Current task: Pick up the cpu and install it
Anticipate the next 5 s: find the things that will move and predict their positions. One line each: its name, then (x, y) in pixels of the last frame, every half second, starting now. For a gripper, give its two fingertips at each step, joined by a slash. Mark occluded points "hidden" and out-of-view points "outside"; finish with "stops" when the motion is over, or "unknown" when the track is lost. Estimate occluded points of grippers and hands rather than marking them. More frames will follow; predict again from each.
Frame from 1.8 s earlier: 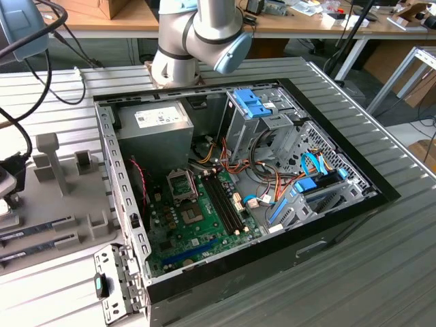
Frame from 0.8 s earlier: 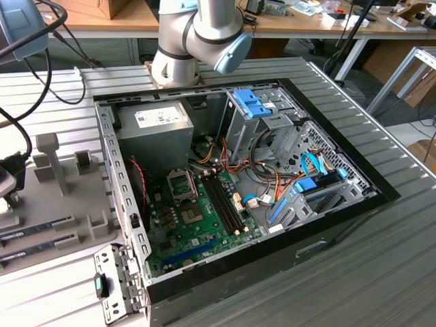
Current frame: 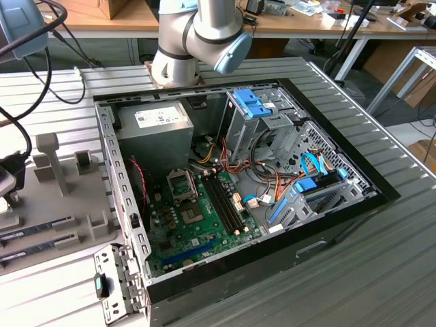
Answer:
gripper: (11, 204)/outside (11, 203)/outside (10, 203)/outside (10, 202)/outside (9, 201)/outside (9, 200)/outside (8, 199)/outside (7, 198)/outside (6, 197)/outside stops

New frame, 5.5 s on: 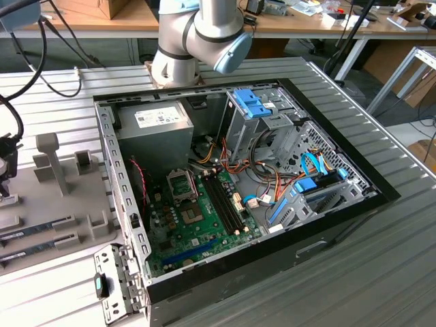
gripper: (4, 193)/outside (3, 192)/outside (2, 191)/outside (1, 190)/outside outside outside outside outside outside stops

